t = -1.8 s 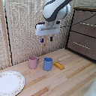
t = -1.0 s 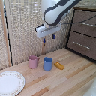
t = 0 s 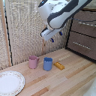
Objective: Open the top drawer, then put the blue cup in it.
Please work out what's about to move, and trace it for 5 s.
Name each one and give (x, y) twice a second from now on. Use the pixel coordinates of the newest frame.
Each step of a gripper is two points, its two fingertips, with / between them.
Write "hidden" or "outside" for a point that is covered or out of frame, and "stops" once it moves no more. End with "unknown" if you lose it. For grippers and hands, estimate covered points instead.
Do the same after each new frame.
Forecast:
brown fabric drawer with metal handle: (85, 23) (85, 23) (85, 23) (85, 23) (85, 23) (85, 23) (85, 23) (85, 23) (85, 23) (85, 23) (83, 25)
gripper: (61, 35)/(54, 41) (64, 33)/(58, 40) (65, 30)/(59, 37) (68, 28)/(62, 36) (70, 26)/(66, 35) (76, 24)/(72, 32) (87, 20)/(82, 29) (91, 21)/(87, 29) (90, 24)/(86, 31) (88, 25)/(87, 26) (82, 27)/(82, 29)

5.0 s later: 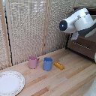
brown fabric drawer with metal handle: (83, 25) (81, 27) stops
gripper: (82, 27)/(82, 29) (79, 29)/(78, 30) (78, 29)/(77, 31) (79, 26)/(76, 34) (75, 28)/(72, 37) (70, 31)/(66, 39) (66, 34)/(61, 41) (63, 38)/(59, 45) (64, 42)/(59, 48) (66, 44)/(59, 50) (66, 46)/(58, 51)

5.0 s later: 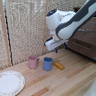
blue cup: (48, 64) (48, 64) (47, 64) (47, 63) (46, 63) (46, 62) (48, 55) (51, 44) (54, 34) (60, 23) (64, 15)
gripper: (66, 46)/(58, 51) (62, 51)/(54, 55) (57, 55)/(49, 58) (55, 59)/(47, 61) (52, 61)/(48, 62) (50, 61)/(50, 61) (51, 55)/(51, 55) (54, 42)/(53, 43) (58, 32)/(57, 32) (65, 22)/(64, 22) (70, 13)/(70, 14)

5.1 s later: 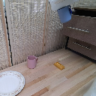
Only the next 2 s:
blue cup: (65, 14) (63, 13) (68, 6) (75, 2) (82, 1)
gripper: (70, 13)/(69, 13) (68, 13)/(67, 13) (73, 6)/(73, 7) outside outside

